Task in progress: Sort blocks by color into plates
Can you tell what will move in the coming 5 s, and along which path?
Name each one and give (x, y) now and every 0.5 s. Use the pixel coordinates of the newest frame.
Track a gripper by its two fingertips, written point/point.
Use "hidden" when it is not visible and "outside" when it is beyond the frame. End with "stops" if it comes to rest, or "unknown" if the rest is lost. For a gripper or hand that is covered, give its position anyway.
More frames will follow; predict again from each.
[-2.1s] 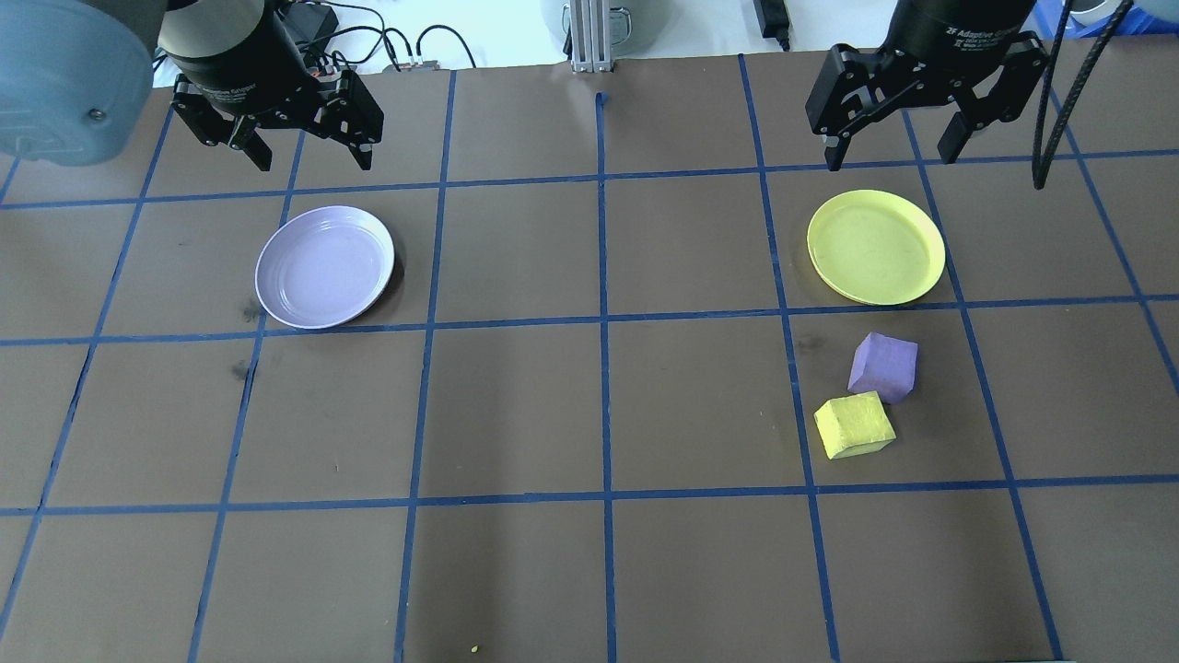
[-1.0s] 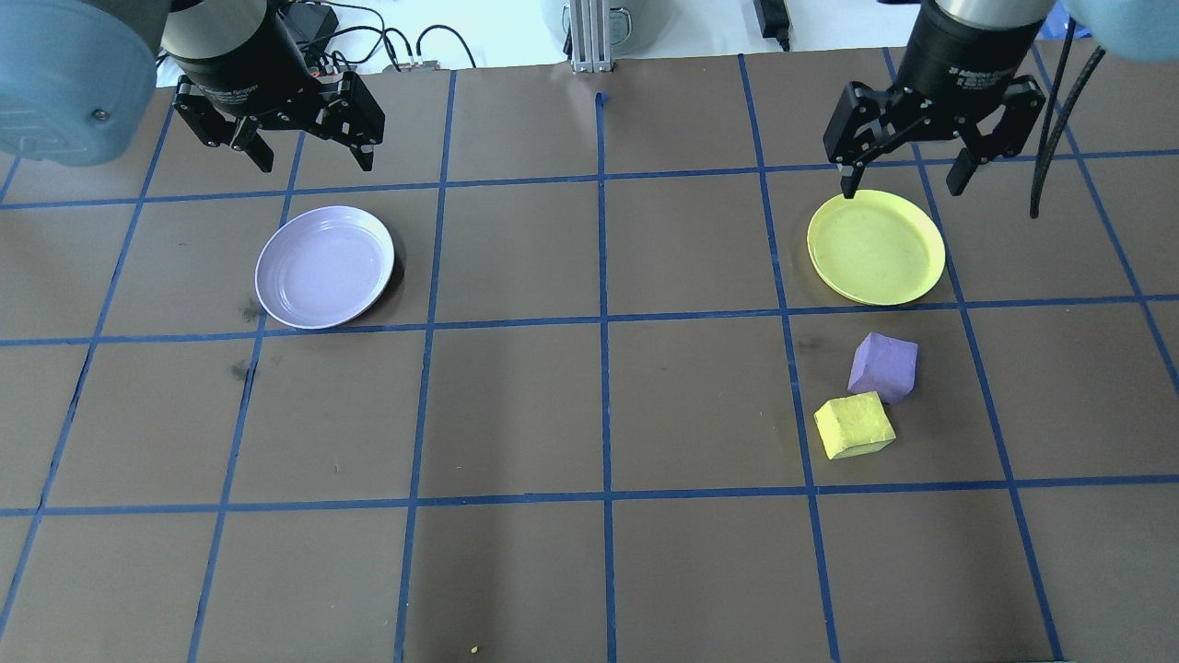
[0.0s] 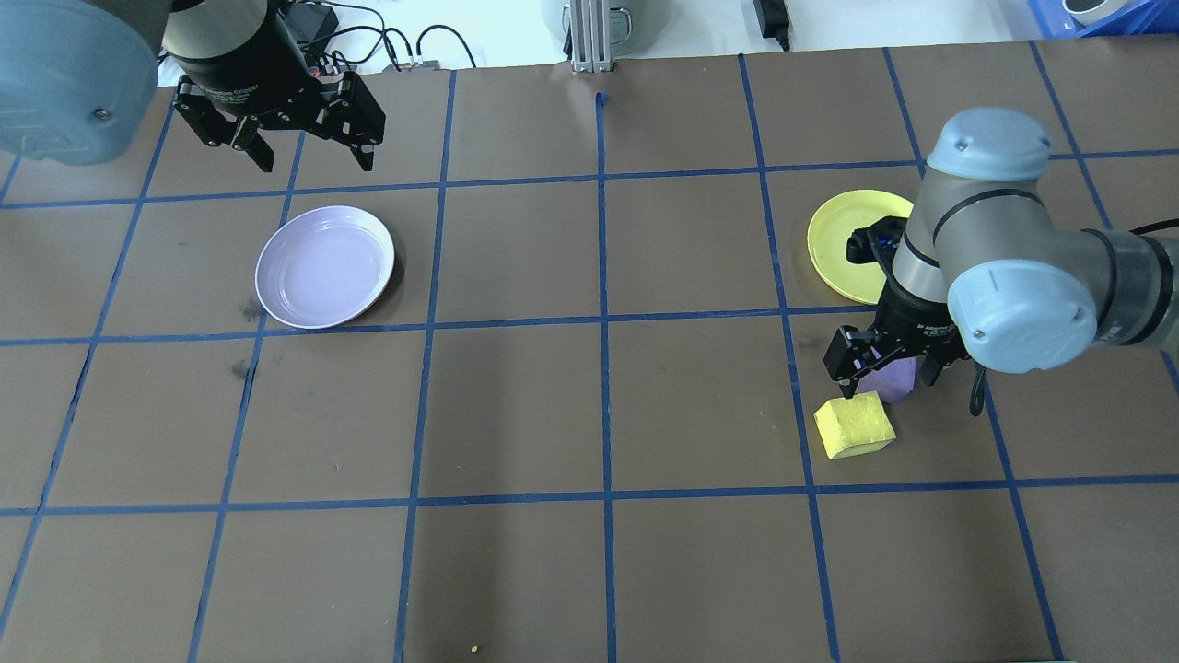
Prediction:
yellow block: (855, 425) (855, 425) (857, 425) (864, 399) (888, 292) (881, 238) stops
right gripper: (847, 396)/(928, 385) (834, 427)/(910, 414) (831, 438)/(895, 427) (846, 407)/(903, 396) (866, 298)/(926, 285) (862, 242)/(915, 231) (857, 232)/(917, 226) (853, 246)/(926, 248) (859, 305)/(937, 313) (868, 352)/(946, 370) (864, 354)/(932, 374)

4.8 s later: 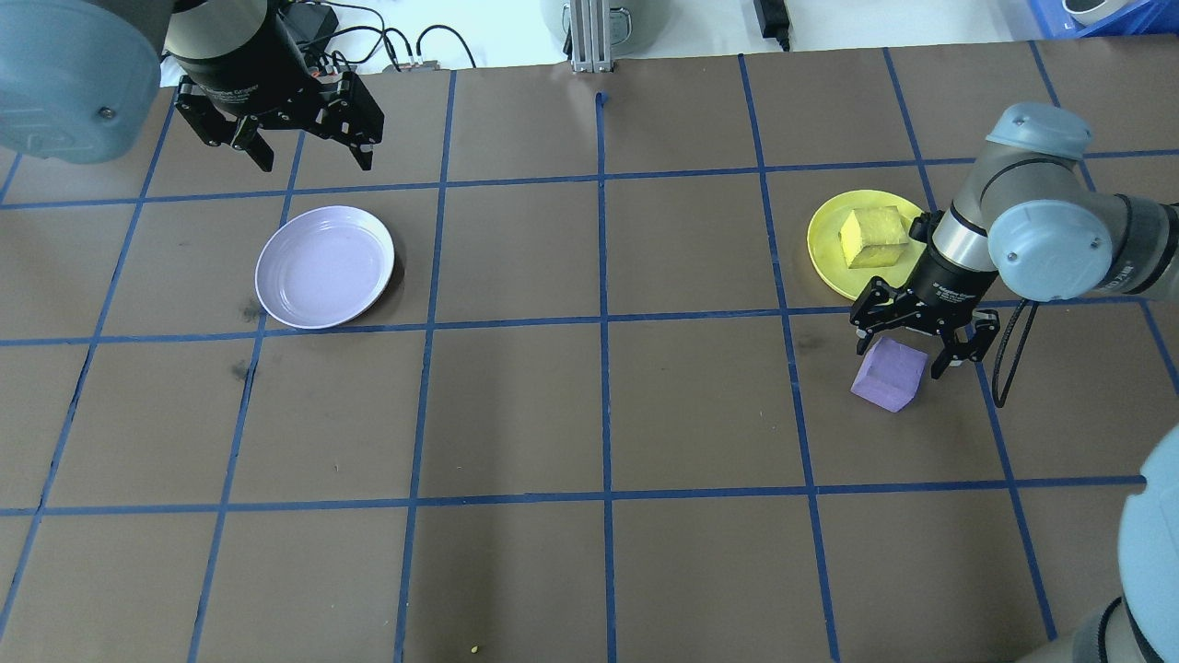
purple block: (890, 374) (887, 372) (827, 328) (668, 340) (569, 358) (547, 370) stops
left gripper: (269, 169)/(368, 169) (269, 169)/(368, 169) (269, 169)/(366, 168) (255, 168)/(355, 166) (251, 169)/(350, 166) (256, 171)/(354, 168) (261, 176)/(359, 170) (302, 190)/(398, 185) (415, 241)/(503, 234) (489, 294)/(572, 285) (498, 342)/(579, 333)
right gripper: (860, 354)/(936, 378) (873, 355)/(924, 366) (810, 313)/(860, 319) (650, 330)/(696, 331) (549, 352)/(592, 349) (520, 359)/(576, 355) (548, 303)/(626, 301) (685, 235)/(778, 245) (757, 228)/(863, 237) (791, 224)/(903, 234) (794, 221)/(908, 232)

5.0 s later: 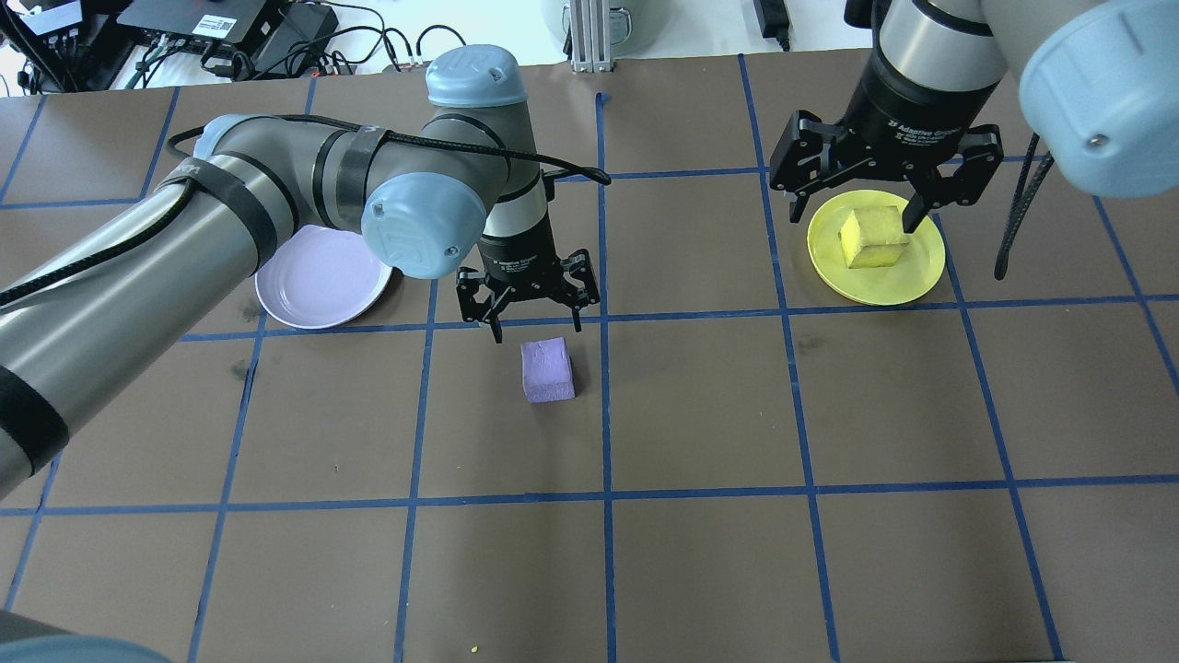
purple block: (547, 370) (547, 370) (547, 370) (550, 369) (549, 358) (488, 287) (369, 226) (310, 222) (306, 241) (317, 241) (317, 241)
left gripper: (497, 341)/(578, 331) (503, 355)/(582, 346) (507, 365)/(582, 356) (519, 365)/(577, 358) (523, 351)/(573, 347) (461, 277)/(512, 273) (343, 209)/(389, 215) (287, 205)/(333, 214) (281, 224)/(330, 233) (266, 208)/(337, 213) (256, 174)/(340, 174)

